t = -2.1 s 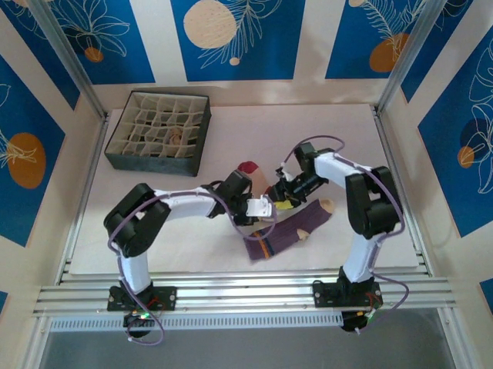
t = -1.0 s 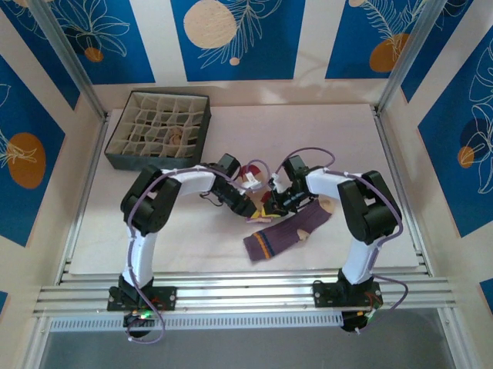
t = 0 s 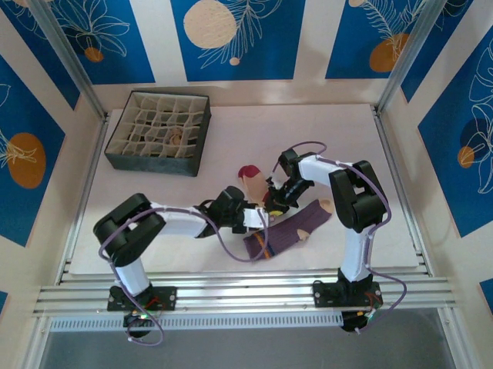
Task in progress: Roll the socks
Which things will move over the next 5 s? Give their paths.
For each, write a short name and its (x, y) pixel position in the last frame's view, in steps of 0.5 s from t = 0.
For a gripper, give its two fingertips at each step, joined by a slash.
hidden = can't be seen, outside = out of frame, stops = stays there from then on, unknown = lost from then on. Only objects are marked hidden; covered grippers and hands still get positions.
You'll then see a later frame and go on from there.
robot's left gripper: (260, 212)/(260, 222) (264, 216)/(264, 217) (265, 218)/(265, 219) (263, 218)/(264, 219) (260, 214)/(260, 215) (255, 213)/(257, 216) (251, 212)/(253, 221) (264, 212)/(264, 222) (267, 217)/(267, 217) (268, 213)/(268, 213) (265, 210)/(265, 210)
robot's right gripper: (268, 215)/(269, 215) (268, 215)/(272, 215) (269, 209)/(279, 211) (266, 209)/(275, 211) (265, 210)/(271, 211) (267, 212)/(268, 212) (268, 212)/(268, 213) (268, 213)/(269, 214) (267, 212)/(274, 213) (270, 205)/(279, 207) (268, 207)/(276, 210)

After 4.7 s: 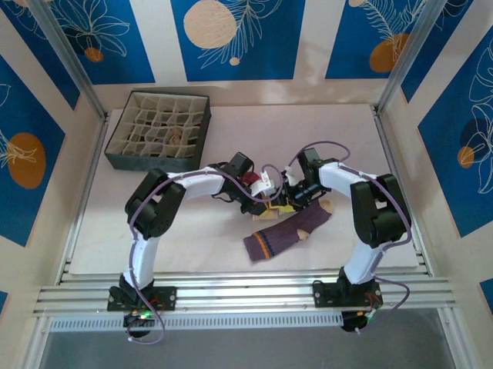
robot's left gripper: (267, 212)/(267, 212) (265, 210)/(265, 210) (257, 209)/(259, 214) (261, 211)/(263, 221) (263, 211)/(264, 223) (266, 212)/(266, 213) (263, 211)/(263, 212) (261, 208)/(262, 209) (261, 208)/(261, 208) (259, 208)/(261, 210) (248, 196)/(252, 200)
robot's right gripper: (270, 206)/(279, 209) (269, 210)/(273, 211) (269, 212)/(270, 212) (269, 212)/(270, 212) (269, 212)/(270, 212) (269, 210)/(278, 212) (271, 203)/(280, 206) (264, 200)/(272, 202) (263, 205)/(266, 206) (263, 206)/(264, 207) (260, 213)/(260, 213)

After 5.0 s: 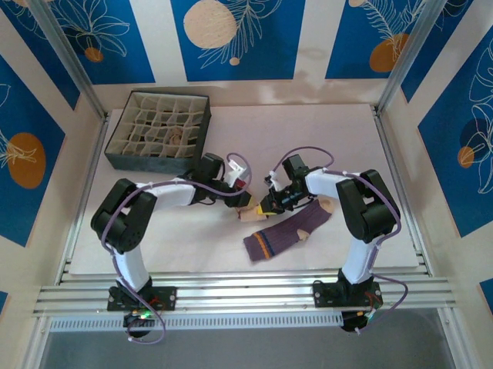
robot's left gripper: (248, 196)/(252, 199) (248, 194)/(253, 197) (257, 189)/(261, 192) (259, 195)/(261, 204) (263, 209)/(263, 220) (264, 215)/(264, 216) (265, 214)/(265, 215) (264, 211)/(264, 211) (259, 205)/(259, 205) (254, 201)/(254, 201) (253, 198)/(254, 199)
robot's right gripper: (260, 213)/(260, 213) (259, 215)/(259, 215) (265, 212)/(265, 212) (267, 215)/(267, 215) (267, 215)/(267, 215) (269, 214)/(269, 214) (269, 214)/(270, 214) (268, 209)/(275, 211) (271, 198)/(278, 200) (260, 203)/(267, 205) (262, 204)/(262, 204)

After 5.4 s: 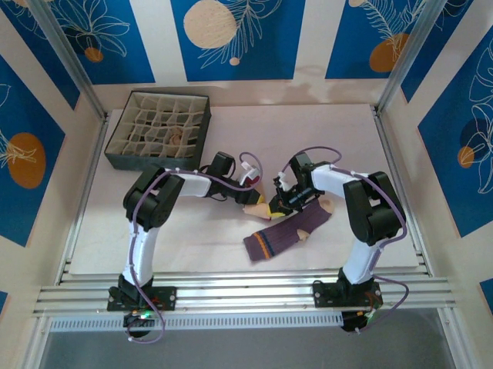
beige socks with red toes: (256, 197) (255, 196) (255, 196) (254, 196) (255, 195) (258, 197) (263, 202) stops
robot's left gripper: (261, 199)/(262, 200) (261, 195)/(263, 199) (253, 187)/(256, 195) (256, 204)/(257, 216) (257, 209)/(256, 210) (260, 214)/(260, 215) (263, 219)/(263, 219) (268, 218)/(268, 218) (264, 210)/(265, 210) (262, 209)/(264, 210) (253, 197)/(256, 205)
robot's right gripper: (269, 214)/(269, 214) (266, 212)/(267, 212) (267, 213)/(267, 213) (267, 214)/(267, 214) (267, 215)/(267, 215) (272, 192)/(276, 194) (261, 202)/(263, 202) (268, 200)/(273, 203) (273, 197)/(281, 201) (270, 204)/(271, 204) (268, 206)/(268, 206)

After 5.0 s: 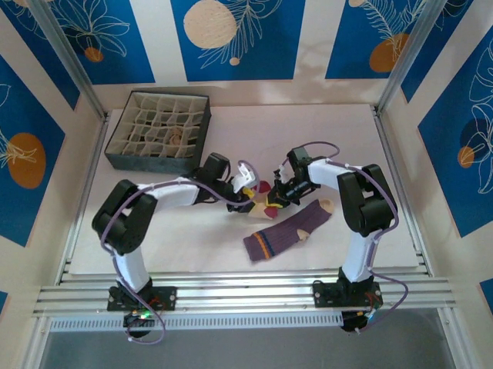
beige socks with red toes: (263, 201) (262, 201) (262, 202) (264, 206) (261, 206) (257, 207) (257, 207) (258, 207) (258, 209) stops
robot's left gripper: (253, 197)/(256, 205) (261, 204)/(262, 217) (262, 212)/(262, 212) (262, 210)/(263, 211) (260, 207)/(260, 208) (250, 200)/(253, 208) (260, 212)/(260, 227) (260, 211)/(260, 213) (260, 211)/(260, 212) (259, 216)/(259, 217) (257, 218)/(257, 219)
robot's right gripper: (268, 206)/(268, 206) (267, 206)/(268, 206) (265, 206)/(271, 208) (273, 196)/(282, 200) (264, 202)/(269, 205) (263, 205)/(264, 206) (263, 207)/(264, 207) (264, 206)/(266, 207) (267, 186)/(272, 187) (253, 202)/(255, 202) (261, 204)/(262, 205)

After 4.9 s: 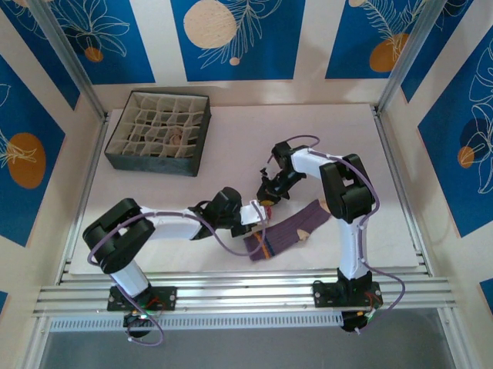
robot's left gripper: (257, 219)/(257, 220) (259, 213)/(259, 214) (259, 209)/(259, 210) (257, 207)/(259, 209) (246, 205)/(250, 212) (243, 200)/(247, 214) (256, 208)/(256, 224) (260, 210)/(260, 210) (257, 207)/(257, 208) stops
robot's right gripper: (260, 204)/(261, 205) (269, 204)/(271, 205) (275, 194)/(283, 196) (262, 204)/(268, 206) (263, 204)/(264, 205) (264, 204)/(265, 204) (265, 205)/(265, 205) (266, 203)/(275, 205) (275, 191)/(285, 185) (270, 221)/(278, 202) (263, 217)/(266, 198)

